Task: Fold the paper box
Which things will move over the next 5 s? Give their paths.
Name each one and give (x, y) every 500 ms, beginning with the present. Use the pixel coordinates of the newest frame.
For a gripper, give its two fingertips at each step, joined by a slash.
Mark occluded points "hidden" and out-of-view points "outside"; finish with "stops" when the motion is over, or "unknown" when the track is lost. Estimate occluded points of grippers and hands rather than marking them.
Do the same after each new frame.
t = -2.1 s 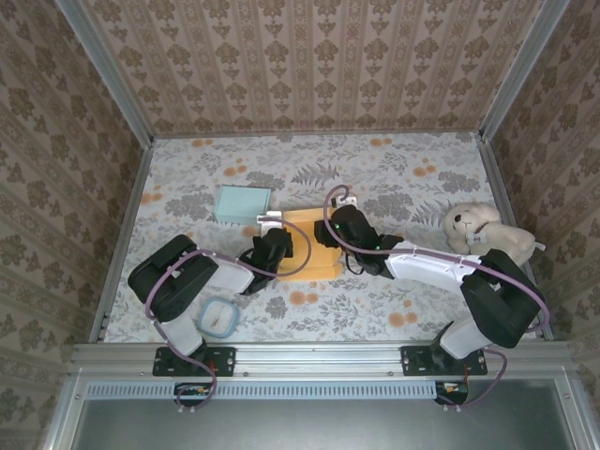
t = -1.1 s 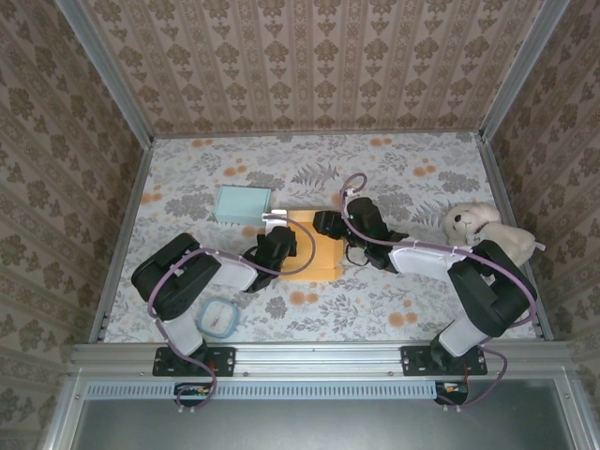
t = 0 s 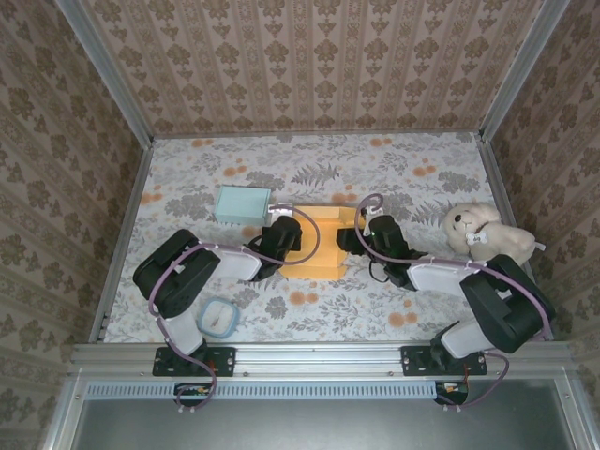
orange paper box: (314, 242) (314, 241) (314, 241) (314, 240) (311, 243) (307, 246) (304, 248) (305, 247) stops
robot's right gripper: (340, 231)/(356, 231) (343, 223)/(359, 224) (341, 222)/(355, 223) (322, 225)/(335, 224) (323, 229)/(337, 227) (364, 231)/(383, 228) (354, 239)/(370, 235) (343, 239)/(357, 234) (333, 237)/(345, 232) (338, 231)/(347, 228) (330, 232)/(336, 229)

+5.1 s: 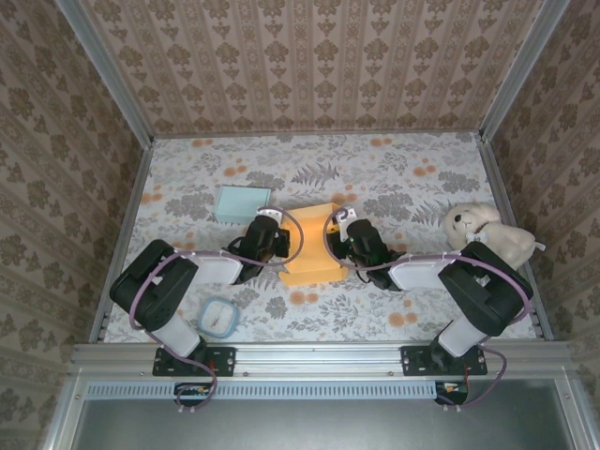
orange paper box: (309, 245) (312, 243) (312, 251) (308, 254) (305, 256) (304, 256) (305, 255) (304, 252) (304, 248) (302, 245) (301, 242)
robot's left gripper: (283, 232)/(284, 233) (286, 229)/(287, 229) (288, 231)/(289, 231) (284, 232)/(285, 232) (285, 234)/(286, 235) (286, 235)/(287, 235) (289, 237)/(290, 237) (282, 236)/(283, 236) (276, 237)/(277, 237) stops
robot's right gripper: (327, 233)/(332, 231) (332, 234)/(344, 228) (361, 225)/(379, 220) (344, 240)/(358, 232) (338, 245)/(349, 236) (332, 247)/(345, 237) (337, 242)/(346, 236) (324, 240)/(334, 234) (321, 232)/(329, 227) (327, 222)/(333, 220) (329, 214)/(336, 213)

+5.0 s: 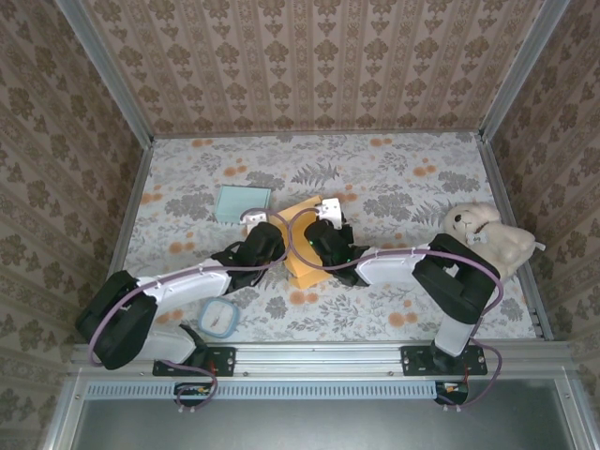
orange paper box: (301, 242) (299, 244) (297, 246) (298, 247) (299, 246) (299, 252) (306, 264) (314, 281) (317, 285) (316, 282) (313, 276)
robot's left gripper: (273, 239)/(274, 238) (262, 241)/(263, 241) (260, 241)/(261, 241) (261, 241)/(263, 241) (263, 242)/(264, 241) (259, 239)/(260, 239) (283, 238)/(284, 238) (301, 253)/(302, 253) (312, 252)/(313, 253) (311, 250)/(312, 251) (307, 244)/(308, 245)
robot's right gripper: (329, 214)/(337, 213) (314, 218)/(329, 214) (310, 215)/(327, 210) (312, 211)/(328, 206) (313, 215)/(330, 211) (323, 232)/(341, 226) (371, 238)/(392, 234) (370, 247)/(391, 243) (350, 255)/(370, 249) (342, 254)/(359, 249) (337, 253)/(352, 248)

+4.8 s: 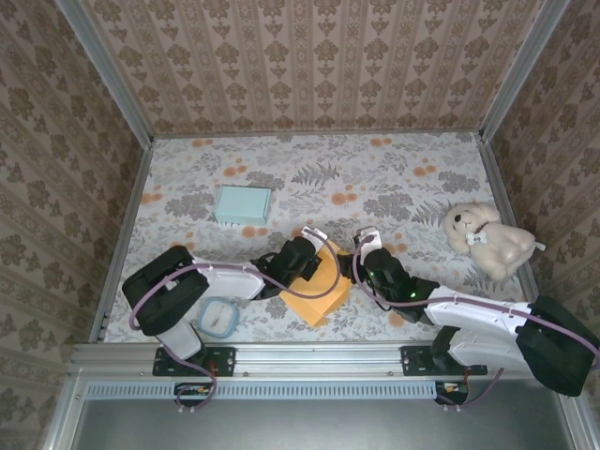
orange paper box: (315, 279) (312, 277) (313, 275) (328, 261) (336, 254) (330, 273) (328, 278) (340, 274) (355, 270) (364, 268) (364, 268)
robot's left gripper: (310, 247)/(311, 248) (304, 243)/(309, 247) (295, 254)/(305, 261) (265, 248)/(279, 253) (242, 251)/(258, 253) (258, 262)/(272, 262) (282, 285)/(292, 286) (292, 274)/(299, 274) (327, 244)/(332, 243) (306, 230)/(311, 229) (287, 249)/(293, 249)
robot's right gripper: (340, 253)/(355, 248) (335, 254)/(349, 249) (337, 252)/(352, 247) (354, 234)/(372, 231) (357, 241)/(374, 241) (343, 254)/(358, 255) (375, 238)/(394, 241) (376, 249)/(397, 251) (383, 254)/(403, 257) (382, 260)/(401, 265) (371, 272)/(389, 278)

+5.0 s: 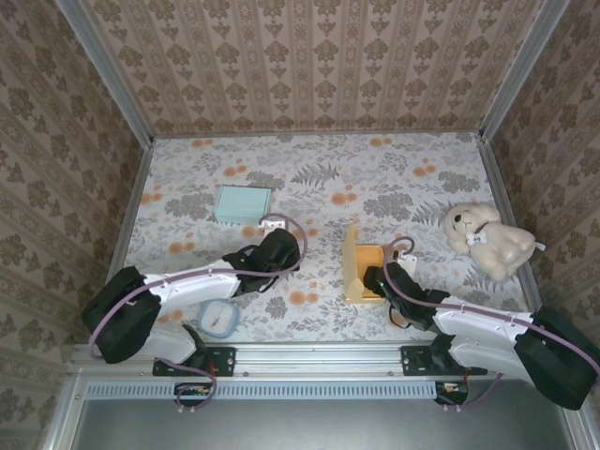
orange paper box: (364, 268) (335, 263) (318, 253) (302, 243) (299, 241) (299, 241) (298, 241) (293, 242) (289, 245) (289, 247) (290, 250)
robot's left gripper: (287, 249)/(293, 249) (254, 253)/(261, 252) (229, 261)/(236, 259) (235, 259)/(242, 257) (238, 263)/(245, 261) (239, 262)/(246, 261) (242, 262)/(249, 261) (251, 259)/(258, 258) (222, 250)/(231, 247) (239, 250)/(247, 247) (248, 247)/(256, 245)
robot's right gripper: (371, 272)/(389, 278) (335, 271)/(351, 281) (300, 256)/(316, 266) (333, 233)/(359, 231) (338, 216)/(350, 208) (322, 219)/(329, 210) (314, 216)/(315, 216) (314, 221)/(315, 221) (319, 224)/(319, 223) (318, 227)/(318, 227) (316, 230)/(316, 229)

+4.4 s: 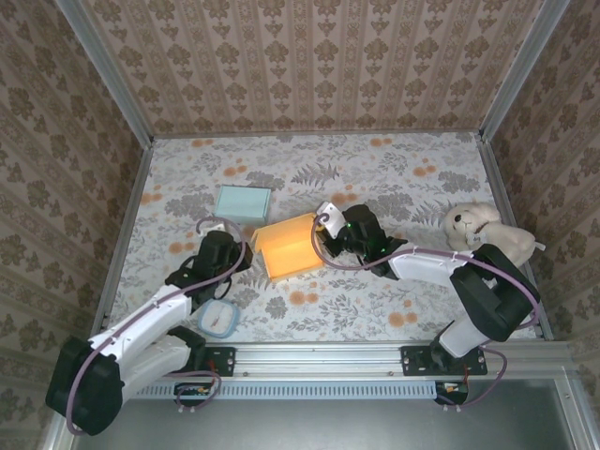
orange paper box: (289, 247) (290, 250) (291, 253) (291, 256) (286, 262) (282, 267) (279, 270) (278, 272) (277, 273) (274, 274) (270, 274)
robot's left gripper: (237, 251)/(245, 248) (248, 248)/(255, 246) (251, 249)/(259, 248) (256, 258)/(263, 257) (248, 263)/(256, 262) (245, 271)/(252, 270) (243, 273)/(250, 272) stops
robot's right gripper: (318, 227)/(318, 227) (316, 229)/(316, 229) (317, 232)/(317, 232) (318, 239)/(318, 239) (314, 247)/(314, 247) (309, 253)/(310, 252) (309, 257)/(310, 257) (307, 261)/(307, 260) (304, 262)/(304, 262) (299, 265)/(299, 265) (299, 267)/(300, 267)

